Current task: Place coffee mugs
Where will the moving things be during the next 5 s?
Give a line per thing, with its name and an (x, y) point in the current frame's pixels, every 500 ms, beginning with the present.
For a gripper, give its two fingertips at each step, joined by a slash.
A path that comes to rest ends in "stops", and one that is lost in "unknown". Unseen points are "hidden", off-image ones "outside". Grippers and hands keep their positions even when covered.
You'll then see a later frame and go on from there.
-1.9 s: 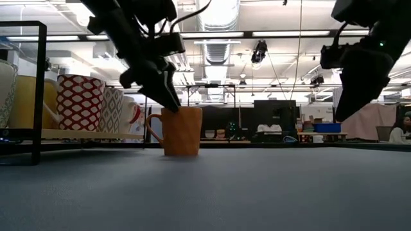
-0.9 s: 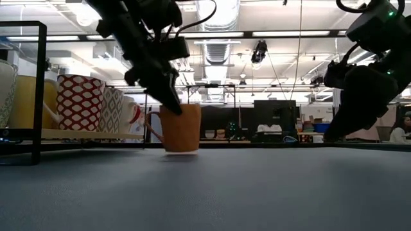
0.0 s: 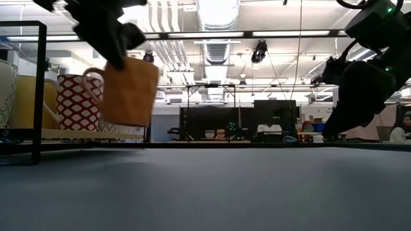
orange faceted mug: (127, 91) (89, 79) (56, 91) (51, 92) (47, 92) (39, 92) (25, 90) (19, 89) stops
black metal rack with wooden shelf: (61, 116) (61, 116) (61, 116) (60, 116) (59, 116) (57, 115) (53, 115) stops
red and white patterned mug: (78, 103) (78, 103) (78, 103) (78, 103) (77, 103) (75, 102) (71, 100) stops
robot's left gripper: (124, 68)/(124, 68) (85, 54)/(85, 54) (51, 67)/(50, 67) (56, 69)/(55, 68) (52, 71)/(51, 70) (36, 69)/(36, 68) (12, 67)/(9, 64) (10, 67)/(3, 58) (10, 47)/(2, 36) (27, 44)/(19, 34) (68, 16)/(61, 9)

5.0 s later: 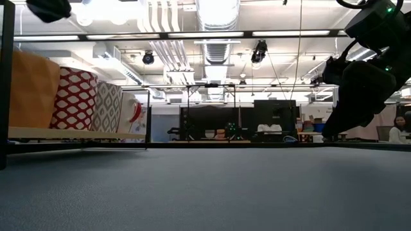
robot's left gripper: (68, 16)/(61, 9) (77, 4)/outside outside outside outside outside stops
robot's right gripper: (316, 134)/(317, 137) (316, 134)/(317, 137) (316, 134)/(317, 137) (316, 134)/(317, 137) (316, 134)/(317, 137) (316, 134)/(317, 137) (316, 133)/(317, 137) (336, 132)/(336, 135) (319, 89)/(319, 97) (316, 59)/(314, 69) (320, 45)/(317, 55)

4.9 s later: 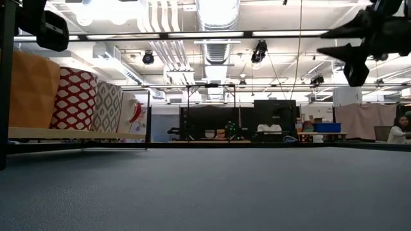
robot's left gripper: outside outside outside outside outside outside outside outside (88, 29)/(84, 22) (93, 43)/(91, 38) (93, 43)/(91, 38)
robot's right gripper: (319, 48)/(317, 58) (320, 42)/(318, 52) (315, 53)/(316, 61) (317, 61)/(319, 68) stops

